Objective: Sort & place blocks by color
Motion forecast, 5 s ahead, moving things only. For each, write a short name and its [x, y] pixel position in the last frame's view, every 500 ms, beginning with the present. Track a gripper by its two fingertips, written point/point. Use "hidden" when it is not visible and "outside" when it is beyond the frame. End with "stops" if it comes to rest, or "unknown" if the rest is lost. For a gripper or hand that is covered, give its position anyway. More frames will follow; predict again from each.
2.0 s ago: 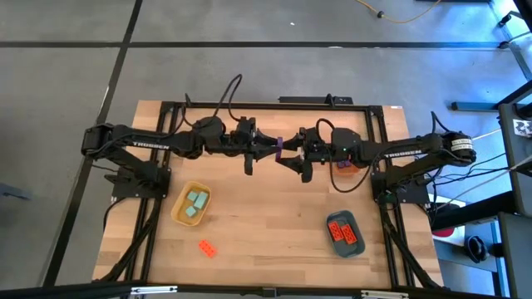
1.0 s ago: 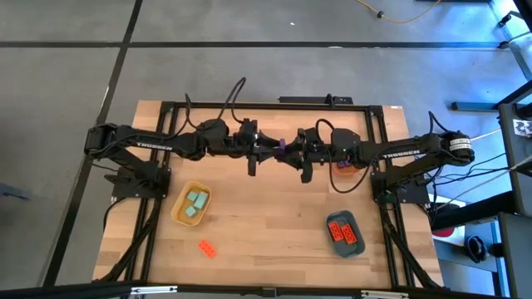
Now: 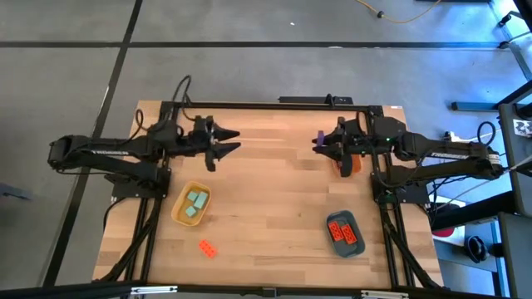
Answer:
purple block: [320, 141] [322, 139] [322, 139] [322, 139] [322, 139] [322, 139] [338, 132] hidden hidden hidden [340, 159]
robot's left gripper: [240, 134]/[241, 143] [234, 133]/[235, 143] [234, 133]/[235, 143] [233, 134]/[233, 143] [207, 124]/[204, 134] stops
robot's right gripper: [313, 148]/[313, 143] [315, 146]/[315, 140] [315, 146]/[315, 140] [315, 146]/[315, 140] [315, 146]/[315, 140] [315, 146]/[315, 140] [331, 139]/[334, 136] [341, 164]/[346, 163] [338, 165]/[346, 163] [333, 158]/[345, 154] [307, 146]/[307, 136]

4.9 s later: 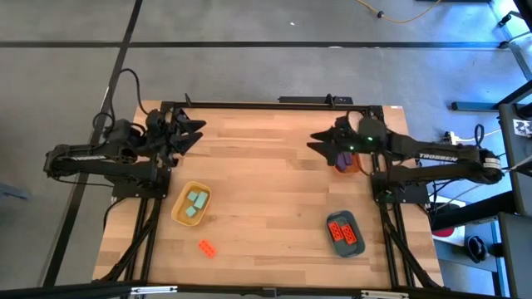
robot's left gripper: [206, 123]/[203, 133] [211, 127]/[209, 137] [213, 130]/[211, 140] [213, 131]/[211, 141] [214, 136]/[212, 146] [224, 163]/[219, 174] [217, 221]/[211, 233] [210, 245]/[203, 260] [214, 246]/[204, 262] [211, 240]/[202, 254] [211, 238]/[205, 248]
robot's right gripper: [308, 144]/[312, 136] [313, 152]/[309, 138] stops

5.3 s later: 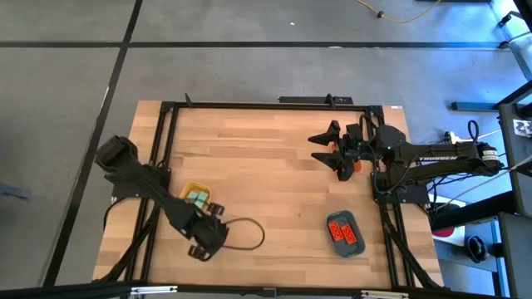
red-orange studded brick: hidden [244, 178] [250, 173] [256, 169] [257, 169] [264, 169] [291, 173] [293, 168] [293, 164] [299, 164] [305, 163]
robot's left gripper: [217, 232]/[214, 239] [244, 178]/[245, 186] [259, 169]/[260, 176] [259, 171]/[260, 177] [260, 172]/[260, 179] [266, 169]/[266, 176] [293, 174]/[292, 181] [296, 169]/[296, 176] [296, 166]/[296, 173] [296, 166]/[297, 173] [290, 158]/[291, 170]
robot's right gripper: [312, 154]/[308, 139] [311, 153]/[308, 139] [311, 154]/[308, 139] [311, 154]/[308, 139] [312, 153]/[308, 139] [312, 152]/[308, 139] [309, 145]/[306, 136] [299, 173]/[294, 160] [285, 174]/[282, 160] [284, 170]/[283, 162] [291, 168]/[290, 160]

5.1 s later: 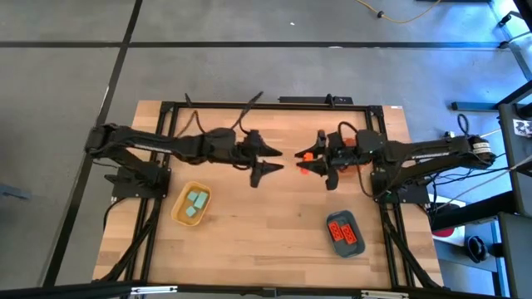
red-orange studded brick: [306, 163] [317, 161] [322, 185] [323, 203] hidden hidden [343, 245] stops
robot's left gripper: [283, 155]/[285, 167] [247, 142]/[248, 153] [237, 145]/[238, 156] [237, 142]/[238, 153] [237, 142]/[238, 153] [237, 142]/[238, 153] [237, 142]/[238, 153] [238, 149]/[238, 160] [225, 139]/[226, 150] stops
robot's right gripper: [296, 165]/[294, 158] [309, 160]/[308, 153] [305, 163]/[304, 156] [327, 233]/[327, 227] [333, 242]/[337, 237] [334, 240]/[339, 234] [333, 241]/[339, 233] [305, 192]/[308, 183] [298, 163]/[296, 152] stops

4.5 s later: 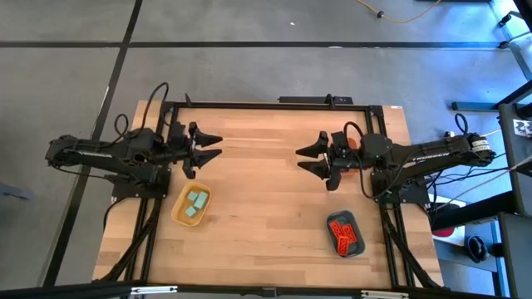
robot's left gripper: [222, 139]/[222, 150] [222, 139]/[222, 150] [223, 144]/[221, 152] [210, 142]/[210, 142] [201, 141]/[201, 141] [210, 155]/[210, 155] [214, 165]/[214, 165] stops
robot's right gripper: [298, 164]/[296, 152] [299, 163]/[297, 152] [299, 163]/[297, 152] [299, 163]/[297, 152] [299, 163]/[297, 152] [299, 165]/[297, 154] [299, 166]/[297, 155] [317, 160]/[315, 151] [355, 167]/[355, 167] [346, 173]/[346, 173] [335, 173]/[335, 173]

